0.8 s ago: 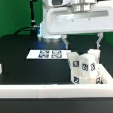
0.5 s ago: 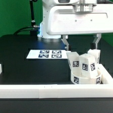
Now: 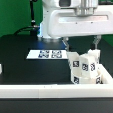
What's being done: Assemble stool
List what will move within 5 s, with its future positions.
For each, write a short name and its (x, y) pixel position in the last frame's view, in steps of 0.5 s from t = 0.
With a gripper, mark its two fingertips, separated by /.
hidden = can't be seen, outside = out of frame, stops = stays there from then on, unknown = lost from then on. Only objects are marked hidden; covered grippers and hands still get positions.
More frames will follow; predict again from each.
white tagged stool leg: (88, 66) (88, 66) (88, 66) (88, 66) (88, 66) (88, 66) (87, 66) (90, 67) (94, 68) (98, 69) (101, 69)
white tagged stool leg: (74, 63) (74, 63) (74, 63) (74, 63) (74, 63) (73, 62) (74, 61) (74, 62) (75, 63) (77, 66) (79, 69)
white tagged stool leg: (93, 60) (93, 60) (93, 60) (93, 60) (93, 60) (93, 61) (95, 61) (94, 61) (92, 60) (89, 61) (86, 62)
gripper: (73, 50)/(93, 48) (76, 49)/(96, 47) (83, 55)/(102, 53) (81, 58)/(100, 56) (84, 59)/(94, 58) (84, 59)/(94, 58) (83, 58)/(94, 60) (88, 58)/(94, 61) (93, 58)/(93, 62) (99, 59)/(96, 62) (102, 59)/(98, 62)

